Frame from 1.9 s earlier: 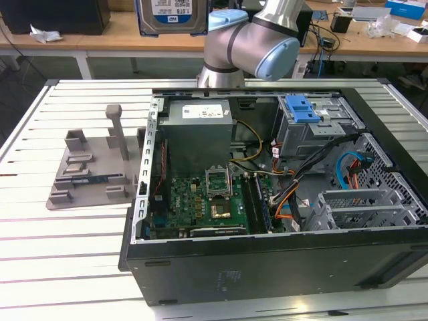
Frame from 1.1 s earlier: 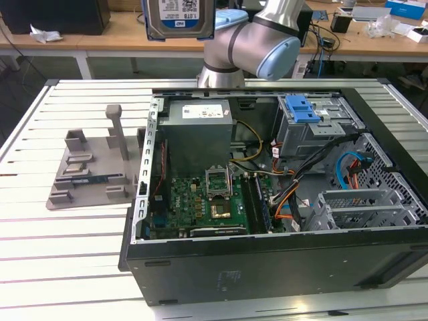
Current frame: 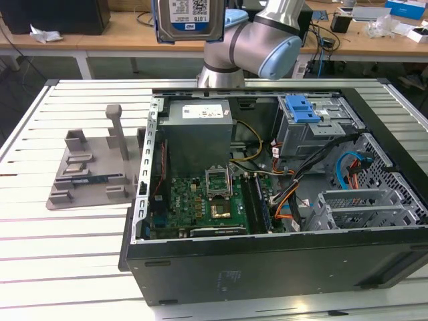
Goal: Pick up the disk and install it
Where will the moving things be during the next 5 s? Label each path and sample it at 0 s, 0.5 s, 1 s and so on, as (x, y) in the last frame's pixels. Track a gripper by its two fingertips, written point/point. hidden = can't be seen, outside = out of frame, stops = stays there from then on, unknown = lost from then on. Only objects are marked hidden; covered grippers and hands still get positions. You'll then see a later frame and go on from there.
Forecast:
hard disk in blue caddy: (189, 0) (189, 0) (189, 0) (189, 0) (189, 2) (189, 4) (189, 6) (189, 7) (190, 10) (190, 13) (194, 15)

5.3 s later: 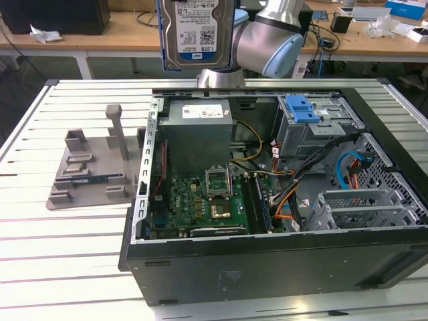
hard disk in blue caddy: (197, 16) (199, 17) (202, 18) (204, 20) (205, 21) (207, 21) (208, 22) (210, 24) (210, 26) (211, 28) (212, 33)
black two-finger gripper: (179, 1)/(179, 0) (181, 3)/(182, 0) (184, 4)/(185, 0) (186, 6)/(187, 0) (188, 7)/(189, 0) (190, 8)/(190, 0) (191, 10)/(192, 0) (192, 11)/(193, 2) (193, 13)/(194, 4) (194, 16)/(194, 6) (195, 22)/(195, 12)

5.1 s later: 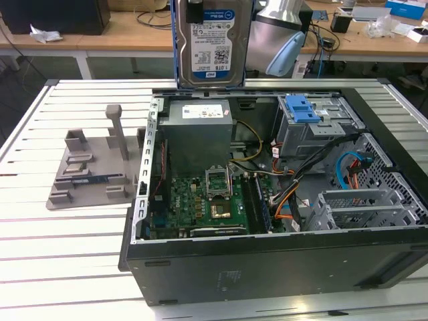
hard disk in blue caddy: (212, 34) (212, 36) (213, 38) (213, 41) (213, 43) (213, 45) (214, 46) (214, 47) (214, 49) stops
black two-finger gripper: (195, 23)/(195, 13) (195, 25)/(195, 14) (195, 27)/(195, 17) (195, 30)/(195, 19) (195, 32)/(195, 22) (195, 34)/(195, 24) (196, 36)/(196, 25) (196, 37)/(196, 26) (196, 39)/(196, 27) stops

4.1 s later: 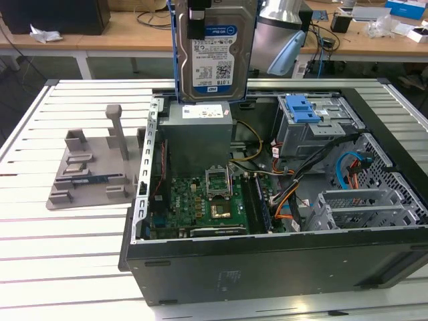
hard disk in blue caddy: (214, 49) (214, 50) (214, 51) (215, 53) (215, 54) (215, 56) (216, 59) (216, 63) (219, 66) (226, 67) (233, 67)
black two-finger gripper: (196, 39)/(196, 27) (196, 40)/(196, 29) (196, 42)/(196, 30) (197, 43)/(197, 32) (197, 45)/(197, 34) (197, 47)/(197, 35) (197, 50)/(197, 38) (198, 54)/(198, 42) (200, 57)/(200, 45) (208, 58)/(208, 45) (216, 58)/(215, 45)

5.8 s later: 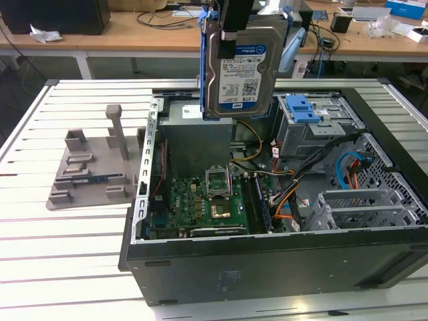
hard disk in blue caddy: (242, 67) (248, 67) (255, 68) (261, 68) (270, 68) (280, 68) (287, 72) (289, 77) (291, 79) (292, 83) (294, 86)
black two-finger gripper: (226, 58)/(225, 45) (233, 58)/(231, 45) (239, 58)/(237, 46) (246, 59)/(244, 46) (256, 59)/(254, 46) (267, 59)/(264, 47) (275, 63)/(271, 50) (277, 68)/(273, 55) (279, 71)/(275, 58) (280, 75)/(276, 61) (282, 78)/(278, 64)

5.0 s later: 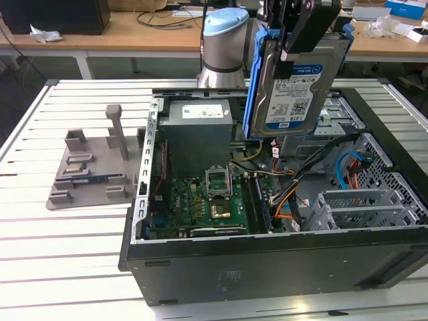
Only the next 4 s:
hard disk in blue caddy: (294, 86) (300, 97) (305, 107) (310, 117) (315, 125) (320, 129) (334, 132) (353, 134) (368, 134)
black two-finger gripper: (282, 78)/(278, 64) (286, 89)/(282, 75) (291, 100)/(287, 85) (296, 112)/(292, 96) (300, 120)/(294, 104) (305, 125)/(300, 109) (321, 128)/(315, 111) (343, 130)/(336, 113) (359, 130)/(351, 114)

